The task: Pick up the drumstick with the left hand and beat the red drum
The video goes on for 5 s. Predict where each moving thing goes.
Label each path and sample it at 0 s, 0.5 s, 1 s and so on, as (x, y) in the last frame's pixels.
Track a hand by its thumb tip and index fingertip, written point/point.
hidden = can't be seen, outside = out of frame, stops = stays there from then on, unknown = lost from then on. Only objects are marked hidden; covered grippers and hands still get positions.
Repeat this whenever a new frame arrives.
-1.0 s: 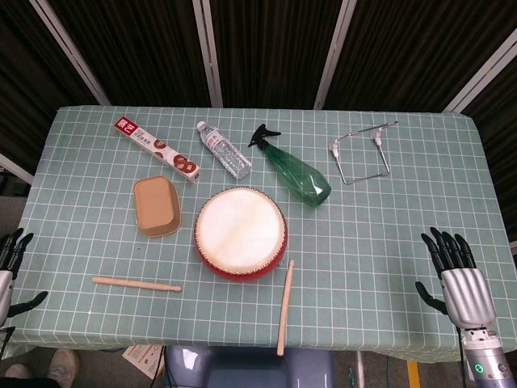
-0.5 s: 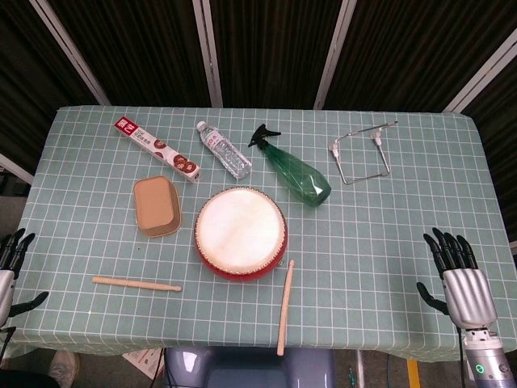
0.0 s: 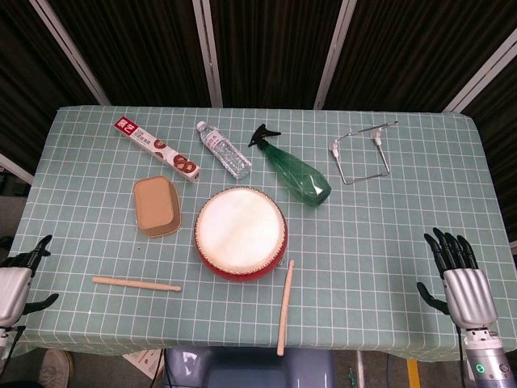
wooden drumstick: (137, 284) (137, 284) (137, 284) (137, 284) (137, 284) (137, 286) (138, 281) (138, 261) (164, 231) (204, 220) (187, 232)
left robot hand: (57, 295)/(51, 236) (91, 283)/(94, 272) (115, 285)/(118, 272) (123, 286)/(124, 276) (124, 287)/(126, 278) (125, 288)/(126, 279) (124, 283)/(125, 273) (122, 262)/(123, 251) (148, 233)/(149, 223) (191, 222)/(192, 212) (181, 237)/(183, 227)

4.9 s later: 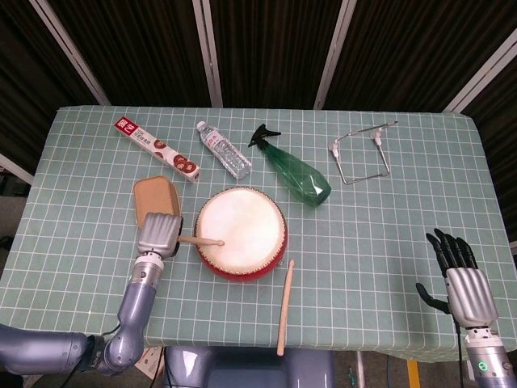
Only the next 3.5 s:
wooden drumstick: (179, 238) (218, 209) (199, 214) (164, 243) (168, 244) (127, 262) (124, 264) (151, 292)
left robot hand: (176, 244)/(179, 234) (200, 210)/(200, 200) (183, 217)/(183, 207) (161, 247)/(163, 238) (154, 246)/(156, 236) (127, 266)/(128, 257) (133, 271)/(136, 262) (131, 280)/(138, 245)

